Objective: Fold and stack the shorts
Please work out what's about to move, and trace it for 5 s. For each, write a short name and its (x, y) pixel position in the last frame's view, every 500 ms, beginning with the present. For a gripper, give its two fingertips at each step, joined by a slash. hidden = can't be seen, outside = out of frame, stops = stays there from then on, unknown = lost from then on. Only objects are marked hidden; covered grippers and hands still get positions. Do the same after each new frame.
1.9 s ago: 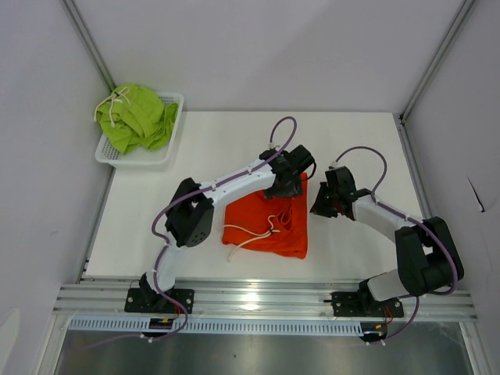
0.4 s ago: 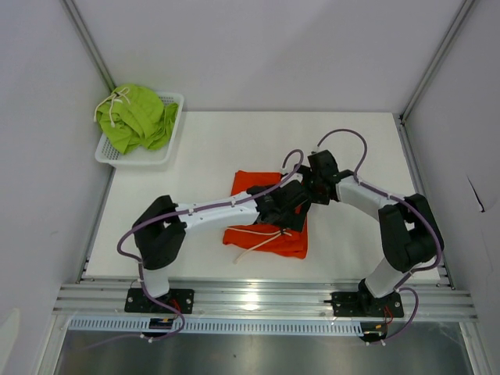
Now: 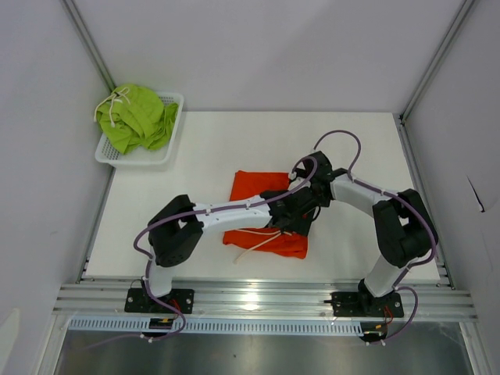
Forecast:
red shorts: (267, 214) (266, 211) (265, 209) (264, 210) (264, 210) (264, 210) (263, 209) (262, 207) (259, 206) stops
robot's left gripper: (278, 221)/(302, 229) (275, 221)/(299, 228) (276, 221)/(299, 228) (278, 216)/(303, 224) (266, 202)/(292, 208) (253, 211)/(279, 218) (248, 211)/(274, 217) (239, 206)/(264, 209) (215, 204)/(240, 202) (207, 210)/(231, 206) (199, 209)/(224, 205)
robot's right gripper: (290, 199)/(313, 204) (290, 198)/(314, 203) (282, 195)/(305, 202) (280, 190)/(301, 198) (278, 191)/(302, 196) (280, 194)/(303, 197) (284, 193)/(296, 193) (272, 189)/(291, 186) (276, 184)/(301, 187) (260, 221)/(278, 241) (255, 232)/(269, 252)

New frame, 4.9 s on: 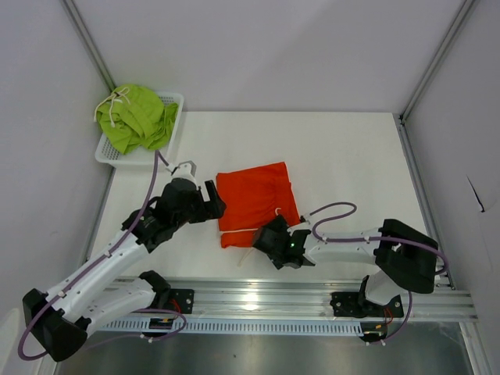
red shorts: (258, 205) (257, 205) (296, 197) (310, 190) (314, 189) (315, 190) (315, 194) (332, 203) (344, 210) (343, 210) (350, 227)
robot's right gripper: (257, 233)/(271, 253) (261, 237)/(261, 237) (328, 210)/(328, 210) (347, 200)/(349, 200) (356, 201)/(375, 209) (304, 177)/(329, 182) (279, 172)/(302, 174) (311, 218)/(336, 214) (305, 200)/(331, 199) (310, 172)/(334, 175) (332, 183)/(353, 194)

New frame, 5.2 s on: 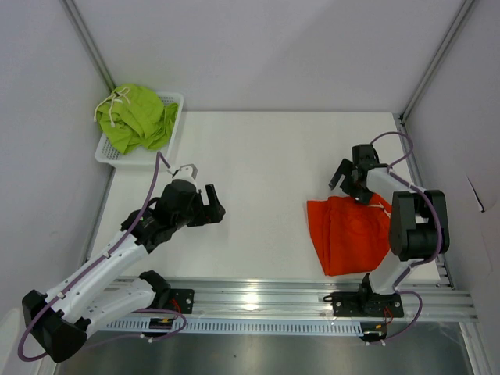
lime green shorts: (137, 118) (137, 118) (137, 118) (137, 118) (137, 118) (139, 116) (141, 114) (151, 115) (177, 120) (192, 187) (220, 221)
robot's left gripper: (198, 213)/(223, 210) (196, 206)/(222, 202) (153, 162)/(171, 142) (141, 131)/(149, 106) (126, 138)/(134, 115) (135, 142)/(142, 122) (143, 121)/(143, 121) (137, 96)/(137, 96) (177, 54)/(177, 54) (159, 113)/(159, 113) (237, 159)/(259, 147)
robot's right gripper: (333, 189)/(354, 201) (332, 185)/(356, 196) (320, 184)/(343, 189) (305, 192)/(329, 193) stops

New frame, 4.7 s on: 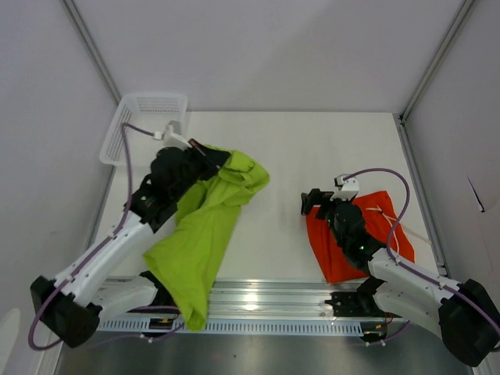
lime green shorts: (205, 227) (236, 217) (236, 216) (236, 216) (236, 216) (236, 216) (238, 216) (243, 217) (248, 218) stops
robot's left gripper: (227, 152)/(227, 152) (230, 149)/(254, 138) (209, 185)/(234, 178) (178, 192)/(200, 179) (168, 198)/(189, 184) (167, 200)/(188, 186) (167, 201)/(188, 187) (180, 201)/(200, 188) (198, 171)/(217, 160) (215, 165)/(232, 157) (228, 162)/(228, 161)
robot's right gripper: (303, 193)/(328, 193) (295, 197)/(319, 194) (269, 195)/(291, 187) (230, 188)/(251, 176) (220, 194)/(238, 187) (219, 183)/(220, 183) (235, 196)/(235, 196) (279, 250)/(279, 250) (300, 270)/(300, 270) (305, 272)/(305, 272) (305, 271)/(305, 271)

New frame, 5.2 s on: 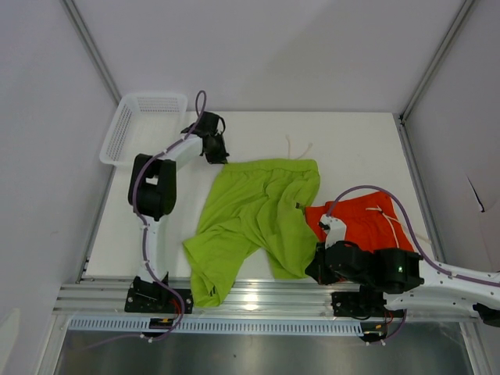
lime green shorts: (252, 220) (228, 221) (220, 223) (236, 214) (237, 210) (237, 210) stops
robot's left gripper: (226, 162)/(226, 162) (169, 158)/(169, 158) (145, 186)/(145, 186) (148, 212)/(148, 212) (148, 222)/(148, 222) (149, 224)/(149, 224) (149, 231)/(149, 231) stops
robot's right gripper: (306, 270)/(306, 270) (304, 260)/(304, 260) (307, 193)/(307, 193) (302, 146)/(302, 146) (306, 134)/(312, 137) (291, 163)/(304, 166) (278, 244)/(288, 242) (272, 256)/(280, 254) (278, 240)/(278, 240) (303, 201)/(315, 199) (290, 233)/(305, 227)

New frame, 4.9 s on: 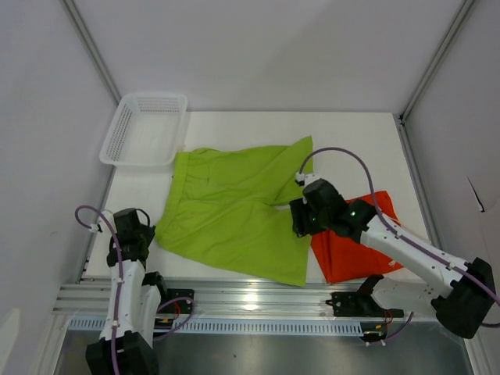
lime green shorts: (241, 209) (241, 209) (241, 209) (239, 200) (238, 200) (239, 209) (239, 209) (239, 209) (238, 206) (237, 198) (236, 197)
robot's left gripper: (147, 231)/(147, 231) (147, 232)/(147, 231) (146, 231)/(146, 231) (144, 227)/(144, 227) (137, 223)/(147, 198) (141, 234)/(155, 211) (142, 235)/(156, 211) (144, 235)/(157, 211) stops
robot's right gripper: (294, 228)/(309, 223) (270, 271)/(283, 260) (273, 279)/(280, 270) (278, 248)/(278, 248) (273, 216)/(287, 211) (278, 235)/(291, 228) (281, 280)/(295, 270) (288, 278)/(297, 270) (284, 264)/(284, 264) (272, 206)/(272, 206) (268, 176)/(278, 178)

